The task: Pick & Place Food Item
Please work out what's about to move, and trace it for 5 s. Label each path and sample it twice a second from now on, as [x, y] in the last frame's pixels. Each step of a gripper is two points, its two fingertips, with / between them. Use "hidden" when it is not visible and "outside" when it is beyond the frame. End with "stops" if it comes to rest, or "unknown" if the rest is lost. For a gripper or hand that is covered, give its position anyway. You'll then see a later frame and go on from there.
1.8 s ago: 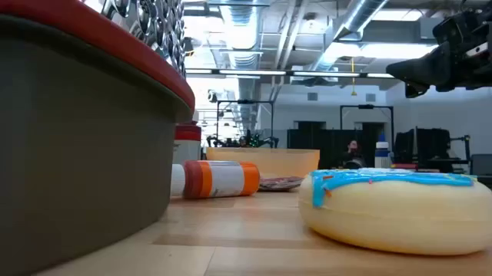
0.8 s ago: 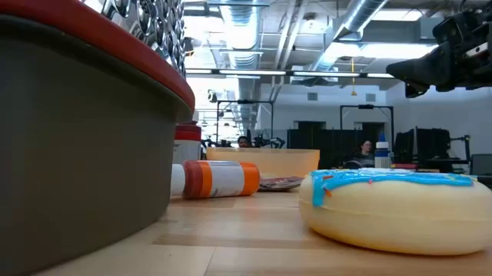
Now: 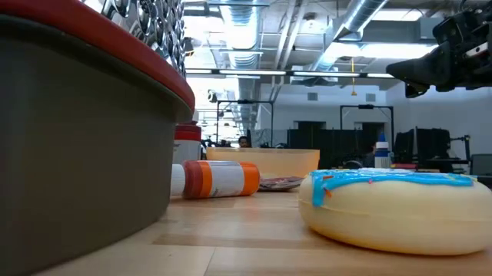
robot's left gripper: [129, 41]/[129, 40] [127, 6]/[126, 5] outside [153, 36]/[153, 36] [161, 52]/[161, 51] [161, 48]/[161, 47] outside [165, 28]/[165, 28] [30, 20]/[30, 18] outside outside
robot's right gripper: [387, 70]/[387, 70] [387, 70]/[387, 70] [379, 73]/[379, 73] [378, 57]/[378, 57] [382, 40]/[382, 40] [397, 12]/[397, 12] outside outside outside outside outside

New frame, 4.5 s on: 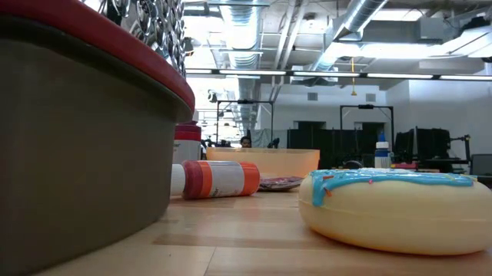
robot's left gripper: outside outside outside outside outside outside outside outside outside [100, 39]/[101, 35] [132, 63]/[136, 63]

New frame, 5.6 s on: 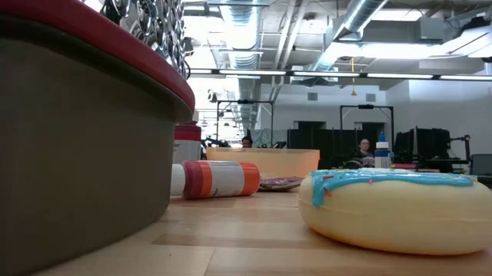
robot's left gripper: [130, 103]/[135, 104] [133, 115]/[139, 115] [127, 125]/[133, 126] [125, 132]/[132, 133] [125, 132]/[131, 133] [122, 133]/[128, 133] [121, 135]/[129, 136] [122, 130]/[132, 131] [127, 103]/[137, 103] [145, 41]/[150, 34] outside

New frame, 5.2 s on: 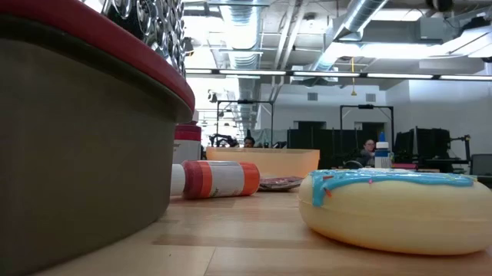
blue bottle with white label: [382, 158] [382, 158] [382, 158] [382, 158] [382, 158] [383, 158] [379, 153] [370, 132] [346, 59] [303, 2] hidden
robot's right gripper: [383, 3]/[385, 9] [380, 76]/[389, 78] [366, 111]/[383, 112] [369, 136]/[388, 136] [372, 147]/[391, 146] [375, 147]/[388, 147] [375, 147]/[384, 147] [367, 119]/[376, 121] [352, 33]/[359, 40] outside outside

